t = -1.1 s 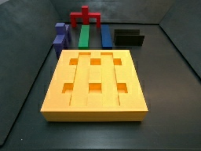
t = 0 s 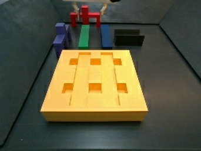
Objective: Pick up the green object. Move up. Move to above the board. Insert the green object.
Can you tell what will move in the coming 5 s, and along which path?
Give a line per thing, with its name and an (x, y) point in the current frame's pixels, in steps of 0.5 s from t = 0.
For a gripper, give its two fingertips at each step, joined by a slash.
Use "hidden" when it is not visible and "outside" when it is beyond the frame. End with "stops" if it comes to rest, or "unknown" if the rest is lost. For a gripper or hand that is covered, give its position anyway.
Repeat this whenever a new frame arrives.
green rectangular bar: (84, 37) (84, 37) (84, 37) (85, 37) (84, 37) (84, 36) (84, 32) (81, 7) hidden hidden hidden
robot gripper: (79, 20)/(101, 21) (76, 31)/(97, 31) (76, 38)/(95, 39) (80, 38)/(90, 38) (80, 37)/(90, 37) (80, 36)/(90, 37) (79, 30)/(90, 30) (76, 6)/(88, 6) outside outside outside

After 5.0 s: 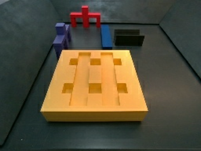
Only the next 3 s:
green rectangular bar: hidden hidden (79, 9) (88, 41) (82, 56) (82, 69) (80, 74)
robot gripper: outside outside (69, 3)/(94, 4) (78, 39)/(100, 39) (74, 55)/(93, 55) (74, 66)/(92, 66) (73, 70)/(90, 70)

